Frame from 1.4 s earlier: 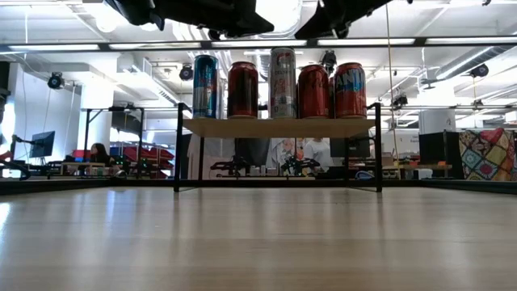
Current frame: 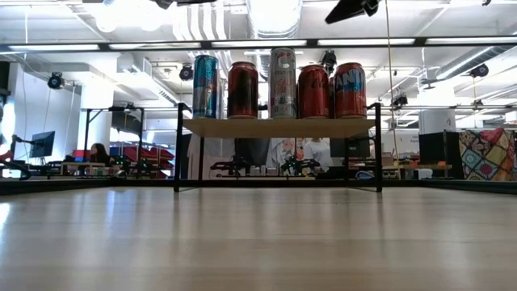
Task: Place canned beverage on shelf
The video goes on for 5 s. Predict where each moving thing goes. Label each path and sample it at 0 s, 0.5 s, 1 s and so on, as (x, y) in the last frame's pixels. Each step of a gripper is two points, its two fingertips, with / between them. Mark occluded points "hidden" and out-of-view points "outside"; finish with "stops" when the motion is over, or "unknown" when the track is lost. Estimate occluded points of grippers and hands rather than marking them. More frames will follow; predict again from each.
robot's left gripper: outside outside (156, 3)/(156, 3) (139, 17)/(139, 17) (135, 28)/(135, 28) (137, 41)/(137, 41) (142, 61)/(142, 61) (145, 70)/(145, 70) (147, 74)/(147, 74) (148, 78)/(148, 78) (148, 81)/(148, 81)
robot's right gripper: (325, 22)/(325, 22) (341, 29)/(341, 29) (358, 42)/(358, 42) (376, 54)/(376, 54) (398, 32)/(398, 32) (402, 41)/(402, 41) (396, 70)/(396, 70) (396, 98)/(396, 98) stops

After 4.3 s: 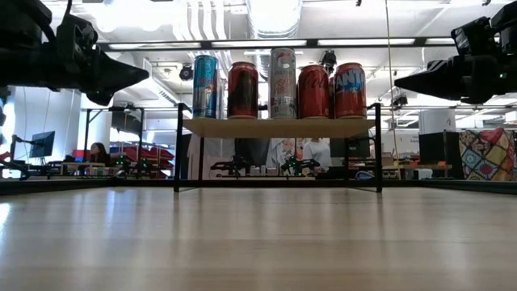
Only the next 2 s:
robot's left gripper: (147, 76)/(147, 76) (148, 80)/(148, 80) (149, 83)/(149, 83) (149, 86)/(149, 86) (150, 89)/(150, 89)

